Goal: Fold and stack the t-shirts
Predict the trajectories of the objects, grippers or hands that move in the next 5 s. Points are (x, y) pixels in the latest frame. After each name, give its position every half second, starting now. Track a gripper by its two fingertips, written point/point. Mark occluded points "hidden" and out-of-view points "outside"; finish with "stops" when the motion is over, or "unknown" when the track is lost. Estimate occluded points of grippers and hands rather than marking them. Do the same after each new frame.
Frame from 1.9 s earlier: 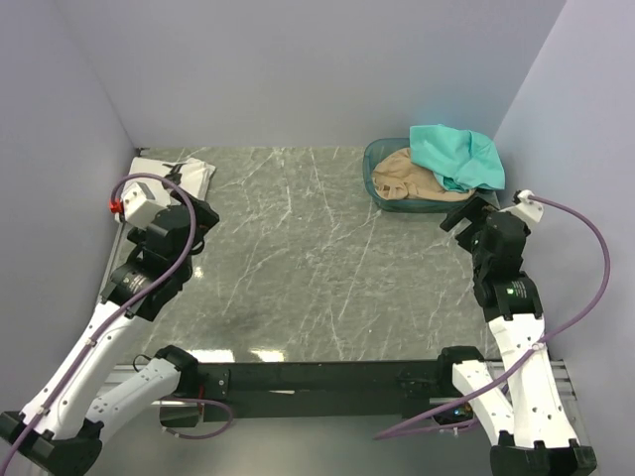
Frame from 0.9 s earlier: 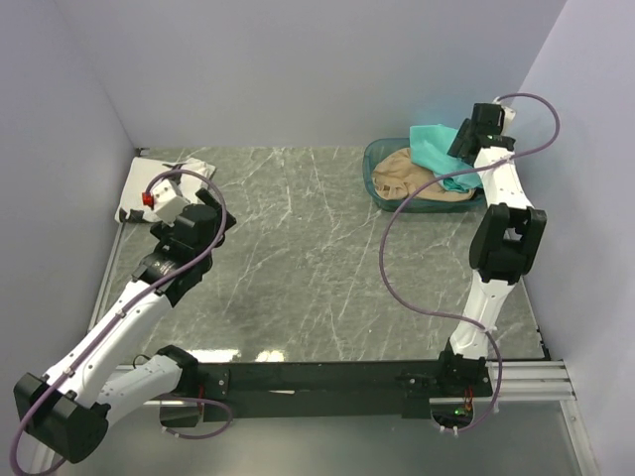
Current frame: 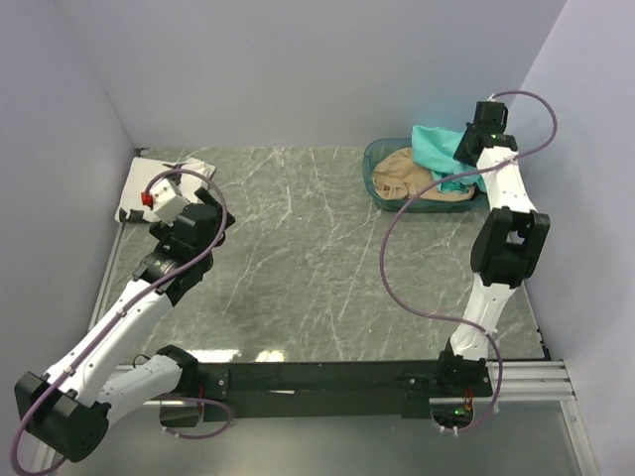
teal t-shirt: (452, 158) (452, 150) (368, 210) (336, 266) (333, 277) (333, 277) (331, 273) (329, 262) (314, 262) (306, 268) (315, 309)
robot's left gripper: (190, 229)/(220, 206) (182, 228)/(211, 204) (179, 234)/(205, 208) (215, 264)/(243, 244) (254, 275)/(268, 267) (276, 271)/(276, 271) (264, 256)/(264, 256) (240, 226)/(240, 226) (136, 176)/(136, 176) (123, 157)/(123, 157) (189, 222)/(215, 203)
robot's right gripper: (463, 159)/(463, 159) (453, 76)/(453, 76) (403, 111)/(403, 111) (383, 236)/(413, 240) (396, 241)/(426, 250) (392, 247)/(420, 255) (389, 247)/(391, 248) (400, 213)/(400, 213) (452, 195)/(452, 195) (462, 193)/(462, 193) (360, 205)/(385, 209)

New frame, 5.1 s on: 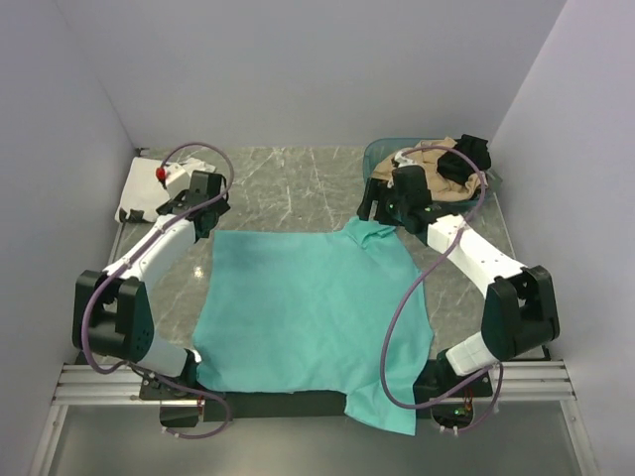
teal t-shirt: (316, 315) (316, 312) (314, 311) (314, 296) (315, 291) stops
robot's left gripper: (186, 228)/(213, 207) (202, 246)/(230, 226) (219, 254)/(246, 237) (222, 241)/(247, 224) (223, 236)/(248, 219) (212, 268)/(238, 246) (216, 343)/(243, 317) (219, 361)/(243, 333) (234, 359)/(243, 348) (243, 353)/(243, 353) (236, 348)/(236, 348)
robot's right gripper: (358, 211)/(385, 215) (363, 228)/(391, 233) (359, 249)/(386, 255) (365, 227)/(390, 235) (368, 213)/(393, 220) (359, 226)/(387, 230) (364, 237)/(392, 242) (362, 240)/(389, 245) (362, 241)/(390, 246) (365, 252)/(393, 256) (339, 349)/(363, 333)

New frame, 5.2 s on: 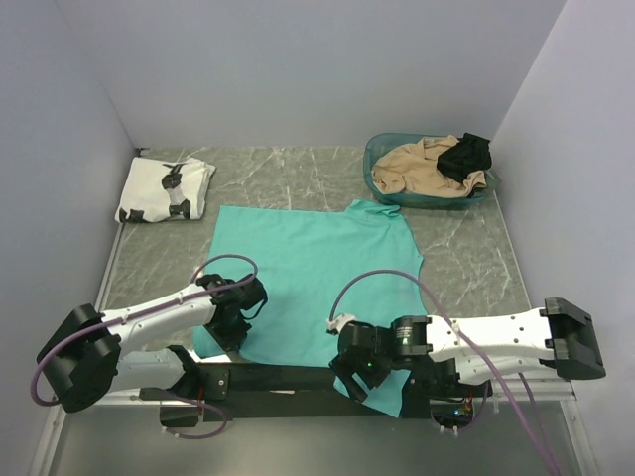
teal t-shirt: (315, 291) (315, 291) (315, 288) (314, 274) (312, 266) stops
robot's left gripper: (237, 348)/(237, 348) (239, 346)/(239, 346) (240, 343)/(240, 343) (246, 309)/(246, 309) (246, 289)/(246, 289) (227, 283)/(255, 265) (214, 293)/(242, 271) (228, 312)/(241, 301) (229, 302)/(229, 302) (222, 275)/(222, 275) (206, 266)/(216, 260)
robot's right gripper: (351, 395)/(371, 374) (358, 406)/(373, 388) (373, 371)/(373, 371) (375, 315)/(375, 315) (373, 283)/(373, 283) (365, 259)/(372, 256) (355, 229)/(386, 227) (353, 237)/(383, 236) stops

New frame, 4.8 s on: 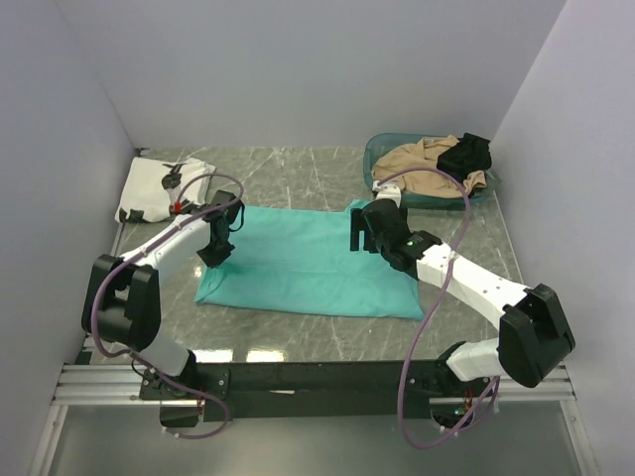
teal t-shirt: (311, 262) (311, 262) (311, 262) (311, 262) (311, 262) (312, 262) (313, 268) (306, 286) stops
robot's left gripper: (214, 265)/(217, 264) (193, 267)/(220, 248) (221, 265)/(249, 244) (221, 279)/(248, 259) (192, 291)/(216, 267) (230, 282)/(255, 260) (233, 286)/(257, 263) (213, 309)/(238, 284) (208, 238)/(231, 215) (209, 235)/(223, 223) (213, 234)/(217, 230)
robot's right gripper: (356, 237)/(386, 235) (356, 238)/(386, 237) (353, 235)/(383, 234) (352, 239)/(382, 238) (357, 243)/(387, 245) (361, 275)/(392, 280) (360, 295)/(389, 302) (364, 296)/(396, 303) (367, 249)/(399, 256) (366, 254)/(398, 261) (367, 258)/(399, 264)

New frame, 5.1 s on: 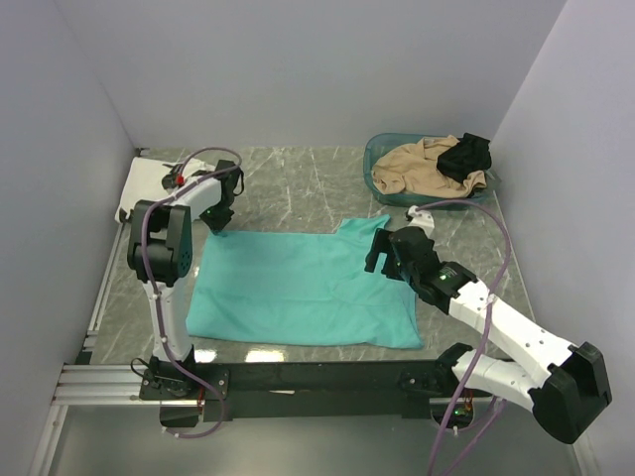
teal t-shirt: (305, 288) (305, 288) (305, 288) (305, 288) (305, 290) (305, 291) (304, 295) (303, 299) (303, 303) stops
robot's left gripper: (214, 234)/(216, 232) (214, 240)/(214, 240) (216, 240)/(216, 240) (215, 241)/(215, 241) (214, 243)/(214, 243) (213, 241)/(213, 241) (212, 251)/(212, 251) (207, 254)/(207, 254) (202, 270)/(203, 269) (186, 279)/(209, 253) (210, 271)/(235, 248)
robot's right gripper: (368, 257)/(400, 264) (346, 219)/(377, 223) (339, 213)/(364, 214) (352, 215)/(375, 217) (365, 226)/(368, 226) (371, 228)/(371, 228) (371, 244)/(371, 244) (371, 248)/(371, 248) (370, 287)/(370, 287) (349, 296)/(373, 296) (355, 264)/(382, 270)

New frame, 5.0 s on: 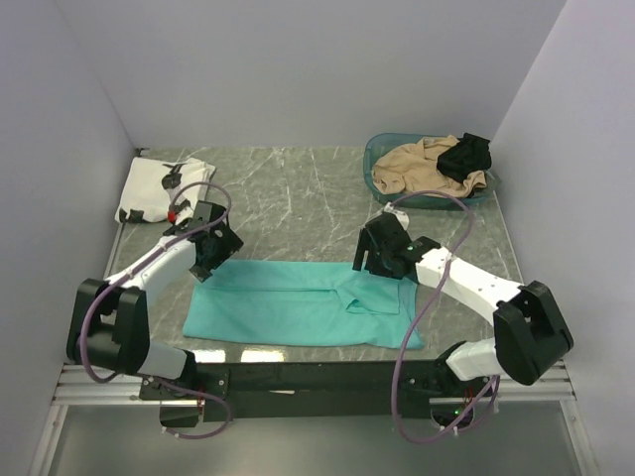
teal t-shirt: (303, 304) (303, 304) (303, 304) (303, 304) (302, 304) (301, 300) (283, 279) (284, 268) (305, 273) (307, 293) (303, 293)
robot's left gripper: (211, 272)/(236, 250) (213, 281)/(238, 260) (209, 280)/(234, 258) (207, 281)/(233, 259) (206, 281)/(231, 260) (204, 284)/(229, 263) (198, 291)/(224, 270) (220, 302)/(248, 283) (270, 324)/(301, 313) (255, 342)/(290, 332) (227, 310)/(259, 291)
robot's right gripper: (356, 265)/(382, 271) (337, 304)/(360, 296) (349, 308)/(351, 307) (339, 298)/(342, 297) (335, 294)/(363, 291) (354, 293)/(382, 295) (326, 237)/(351, 236) (305, 212)/(330, 209) (293, 201)/(317, 198) (294, 187)/(320, 184) (310, 249)/(340, 247)

